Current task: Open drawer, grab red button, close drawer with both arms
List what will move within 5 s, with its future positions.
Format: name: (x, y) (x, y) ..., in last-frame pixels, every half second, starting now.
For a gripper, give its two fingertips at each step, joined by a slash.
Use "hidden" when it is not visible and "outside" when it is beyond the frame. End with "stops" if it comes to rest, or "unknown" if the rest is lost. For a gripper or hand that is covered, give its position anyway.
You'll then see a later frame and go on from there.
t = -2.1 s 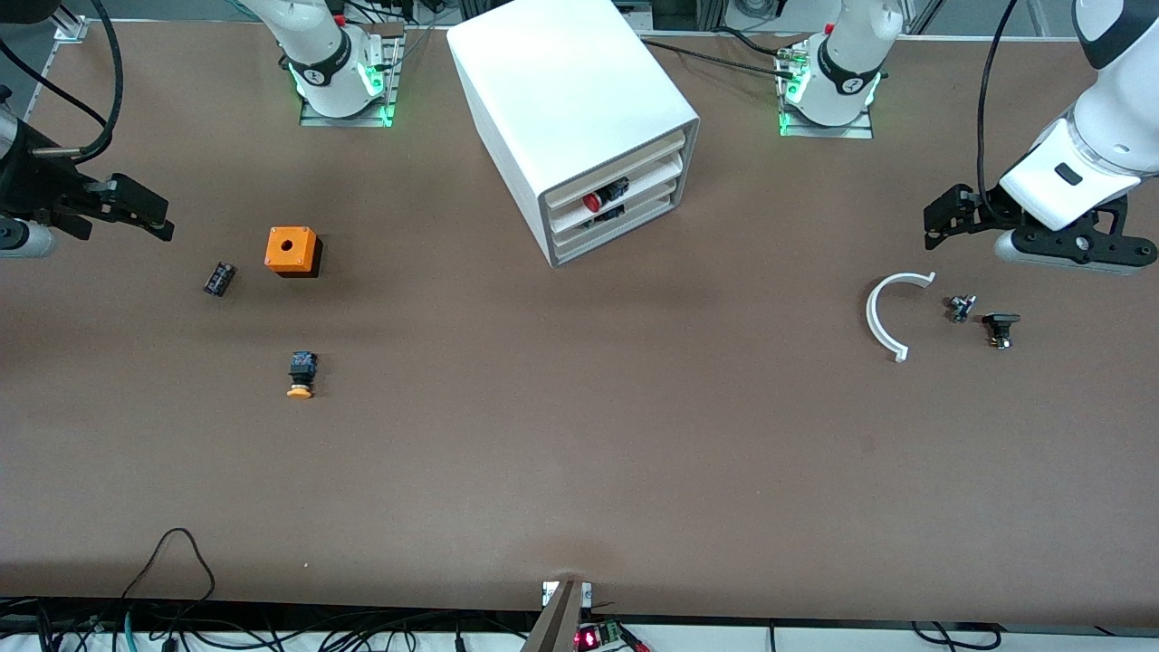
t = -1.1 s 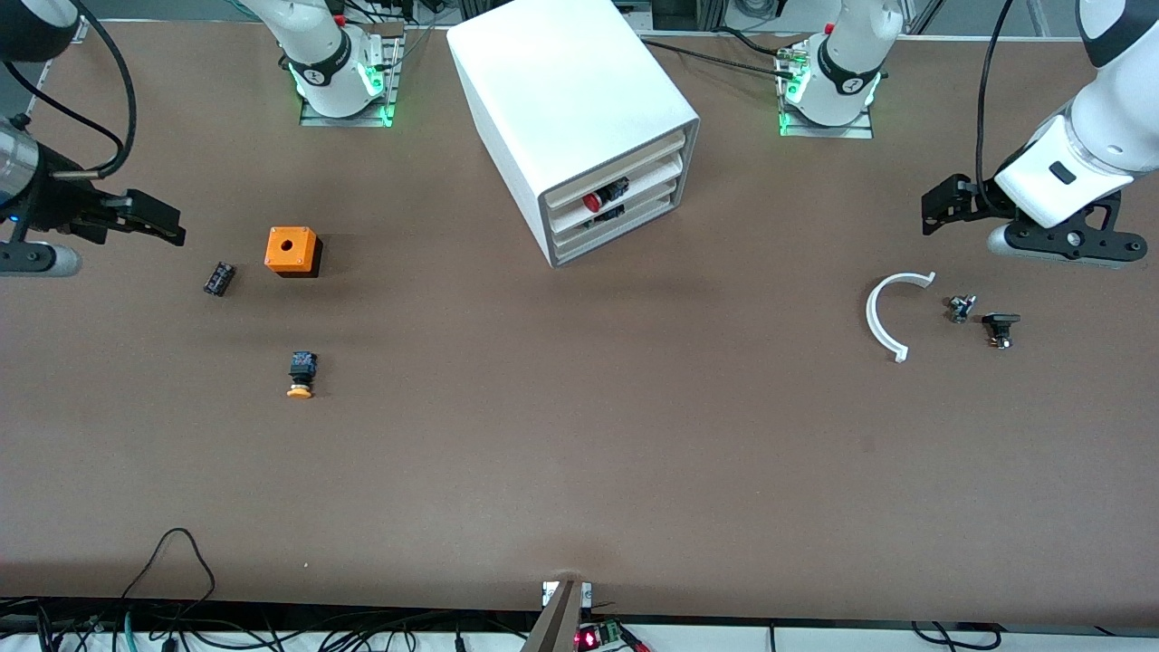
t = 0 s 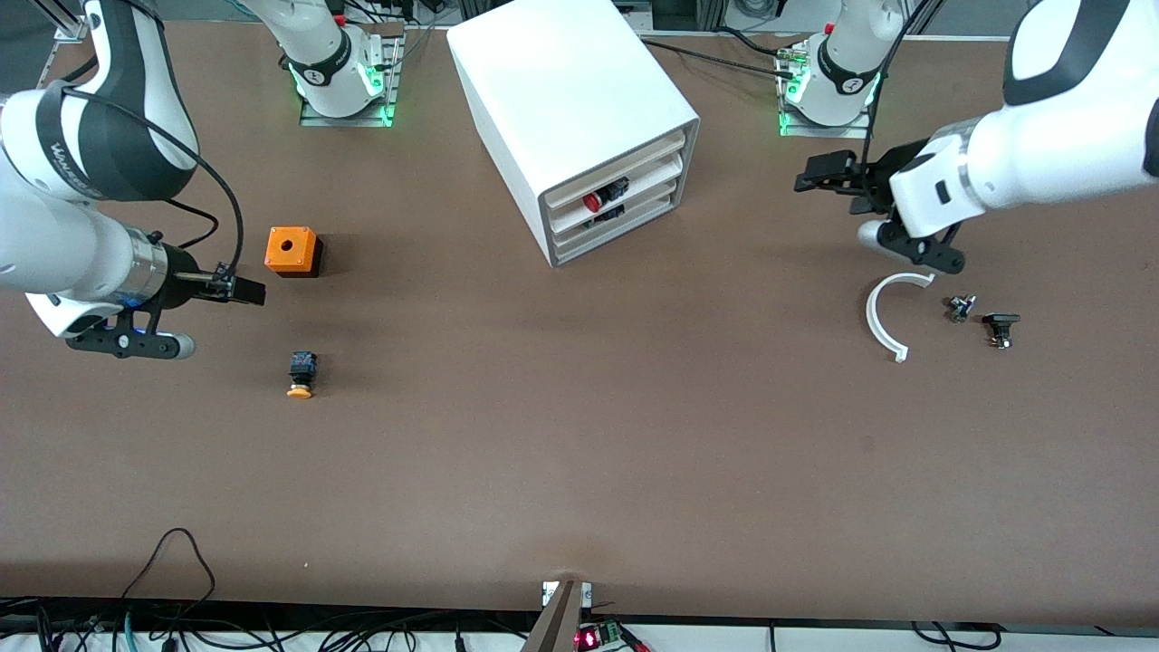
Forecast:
red push button: (605, 194) (605, 194) (605, 194) (605, 194) (605, 194) (605, 194) (606, 194) (610, 197) (621, 213) (636, 236) (651, 259)
white drawer: (585, 147) (585, 147) (585, 147) (585, 147) (585, 147) (585, 147) (586, 148) (590, 152) (601, 168) (615, 190) (630, 212)
robot's left gripper: (795, 185)/(846, 207) (734, 192)/(770, 222) (701, 209)/(716, 242) (691, 203)/(699, 233) (662, 192)/(668, 218) (648, 185)/(651, 202) (641, 175)/(644, 190) (641, 181)/(642, 185) (663, 209)/(663, 213) (691, 249)/(691, 253) (706, 248)/(706, 268)
robot's right gripper: (198, 291)/(259, 299) (250, 305)/(308, 318) (281, 307)/(335, 325) (304, 309)/(355, 333) (315, 314)/(365, 337) (316, 314)/(367, 337) (324, 311)/(372, 338) (351, 317)/(395, 349) (390, 326)/(430, 362) (434, 327)/(471, 367) (497, 303)/(532, 346)

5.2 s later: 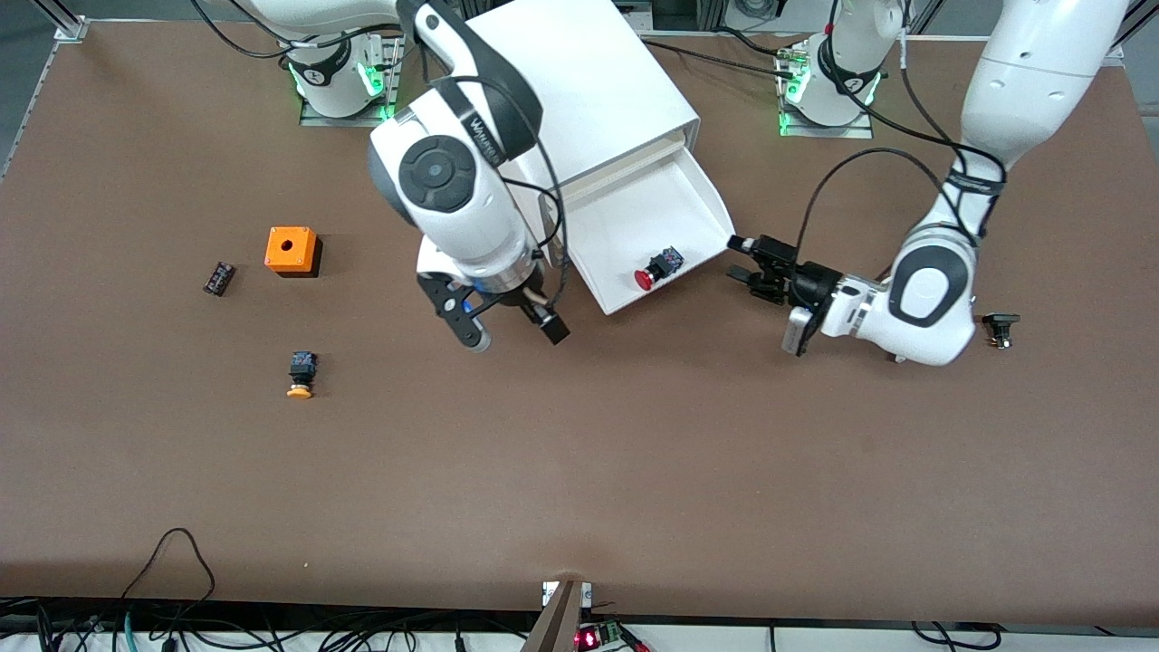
red push button: (657, 268) (657, 268) (657, 268) (657, 268) (657, 268) (657, 268) (574, 312) (491, 356) (411, 384) (367, 389) (369, 391)
robot's left gripper: (730, 243)/(729, 269) (787, 251)/(811, 270) (836, 281)/(883, 292) (855, 303)/(911, 313) (854, 307)/(909, 316) (853, 307)/(908, 316) (837, 306)/(893, 315) (820, 313)/(877, 318) (770, 328)/(823, 322) (715, 319)/(764, 305) (681, 304)/(728, 286)
robot's right gripper: (521, 288)/(555, 331) (590, 265)/(621, 307) (642, 255)/(671, 295) (652, 246)/(679, 285) (662, 254)/(676, 273) (663, 254)/(675, 271) (620, 265)/(637, 281) (496, 328)/(518, 340) (402, 360)/(426, 365) (355, 370)/(377, 371) (361, 374)/(381, 375)

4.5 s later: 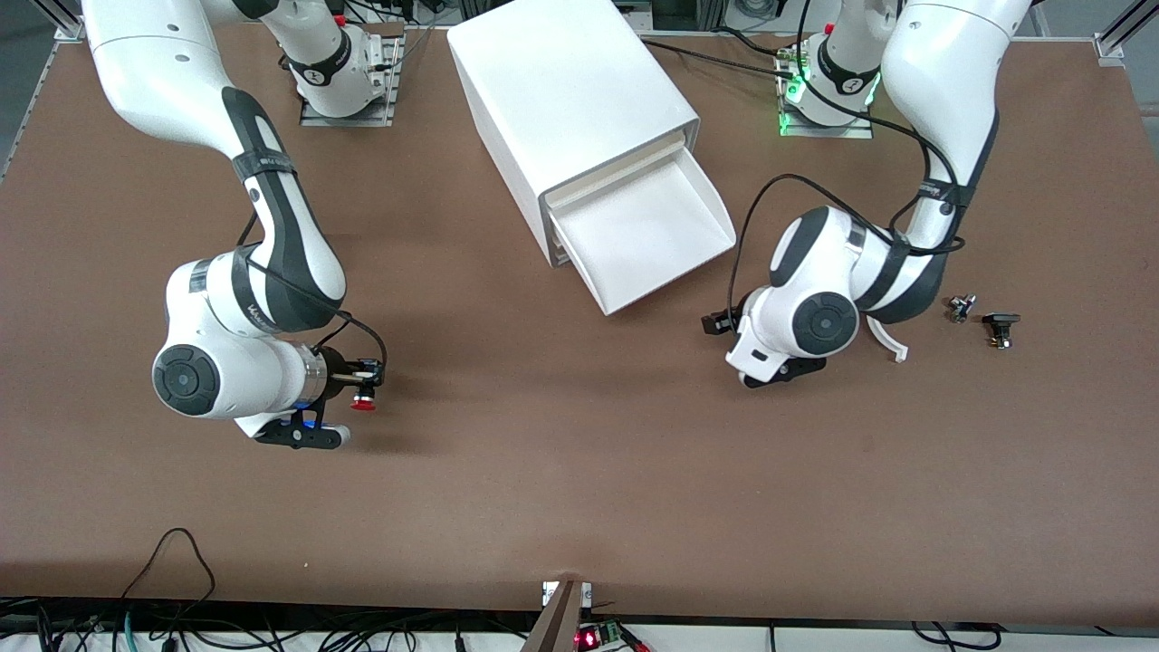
white drawer: (636, 221) (635, 220) (628, 208) (610, 181) (593, 156) (588, 150) stops
robot's left gripper: (713, 318)/(762, 304) (680, 303)/(726, 285) (660, 279)/(704, 260) (642, 251)/(687, 233) (622, 225)/(667, 209) (617, 218)/(662, 202) (614, 211)/(659, 196) (621, 221)/(666, 204) (665, 256)/(715, 239) (770, 293)/(828, 289) (843, 282)/(912, 293)
robot's right gripper: (355, 370)/(377, 372) (361, 374)/(381, 375) (362, 364)/(382, 365) (343, 367)/(372, 370) (304, 377)/(351, 381) (240, 360)/(292, 364) (194, 310)/(254, 313) (155, 266)/(221, 269) (125, 228)/(196, 230) (116, 222)/(189, 225) (108, 222)/(181, 226)

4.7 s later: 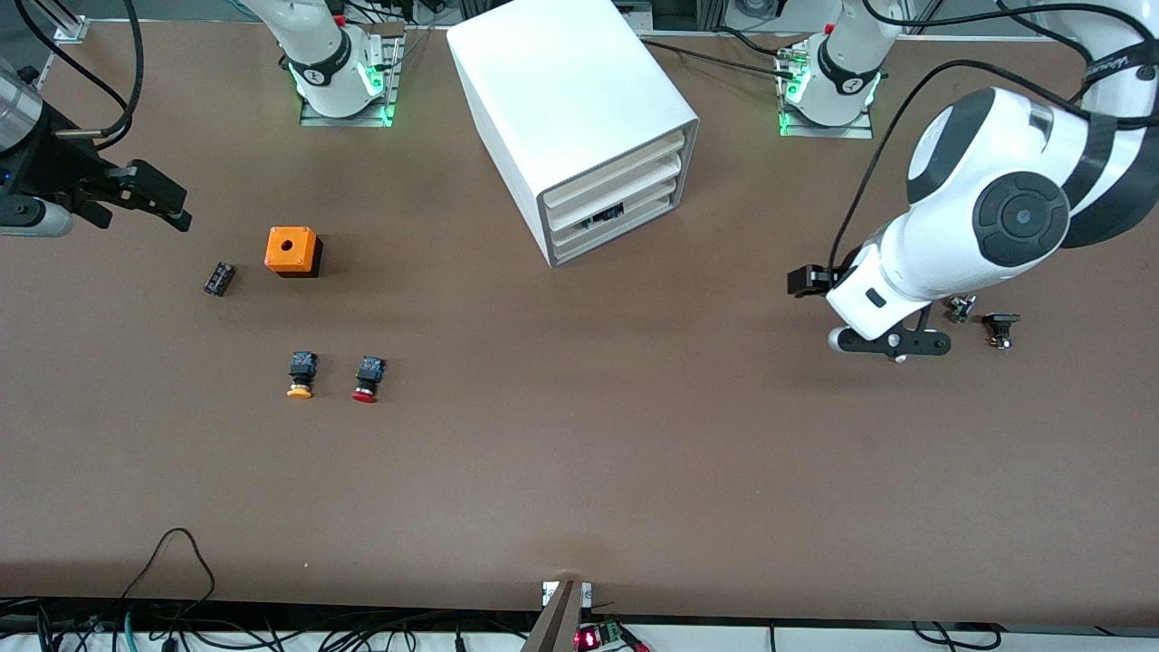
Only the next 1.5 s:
robot's left gripper: (800, 291)/(862, 293) (876, 281)/(947, 294) (936, 267)/(1009, 278) (926, 252)/(998, 262)

